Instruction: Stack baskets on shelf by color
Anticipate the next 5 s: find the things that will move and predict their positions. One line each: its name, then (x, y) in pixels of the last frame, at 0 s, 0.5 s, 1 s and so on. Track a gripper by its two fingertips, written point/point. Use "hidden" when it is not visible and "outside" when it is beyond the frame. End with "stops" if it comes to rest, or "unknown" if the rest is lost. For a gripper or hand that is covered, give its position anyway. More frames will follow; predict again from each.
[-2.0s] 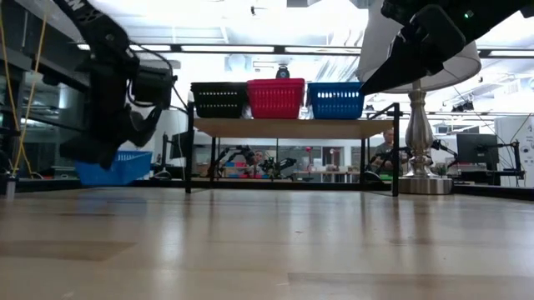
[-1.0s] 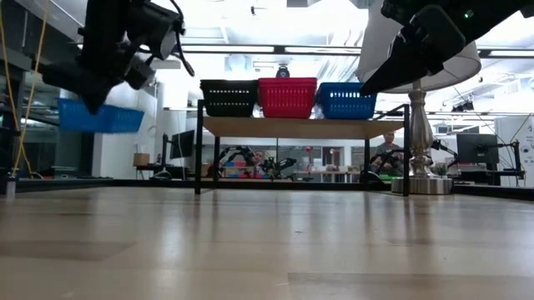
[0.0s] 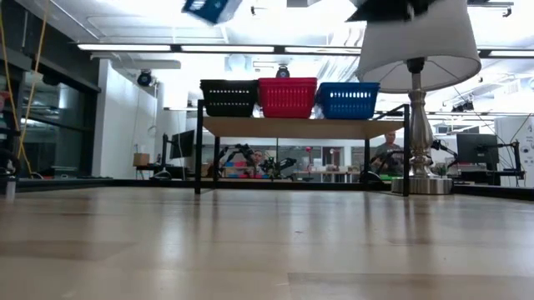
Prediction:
blue plastic basket: (213, 2) (253, 20) (294, 38) (335, 56) (333, 60) (344, 84) (350, 95) (350, 95) (349, 95) (348, 96) (345, 98)
robot's left gripper: outside outside (328, 37)/(328, 37) (333, 42)/(333, 42) (329, 47)/(330, 48) (325, 47)/(330, 48) outside outside outside outside outside
robot's right gripper: (343, 29)/(343, 29) outside outside outside outside outside (389, 16)/(389, 16) (391, 62)/(391, 62) (378, 98)/(378, 98) (348, 92)/(348, 92) (333, 74)/(333, 74)

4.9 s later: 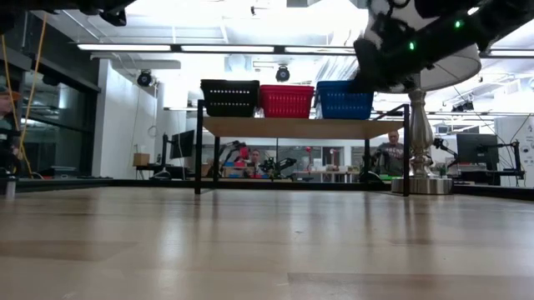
robot's left gripper: outside outside outside outside outside outside outside outside outside (158, 1)/(158, 1) (158, 7)/(158, 7)
robot's right gripper: (344, 91)/(344, 91) (283, 47)/(283, 47) (272, 82)/(272, 82) (279, 96)/(279, 96) (282, 90)/(282, 90) (282, 90)/(282, 90) (284, 81)/(284, 81) (289, 84)/(289, 84) (289, 84)/(289, 84) (300, 53)/(300, 53) (359, 21)/(359, 21)

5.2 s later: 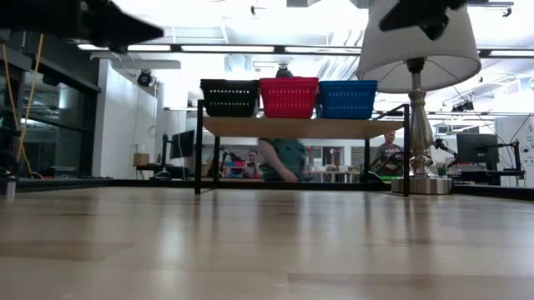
robot's left gripper: (164, 30)/(164, 30) (135, 54)/(135, 54) (120, 54)/(120, 54) (124, 56)/(124, 56) (124, 56)/(124, 56) (124, 56)/(124, 55) (121, 52)/(121, 52) stops
robot's right gripper: (378, 25)/(378, 25) (389, 28)/(389, 28) (409, 36)/(409, 36) (413, 49)/(413, 49) (413, 86)/(413, 86) (413, 86)/(413, 86) (416, 73)/(416, 73) stops

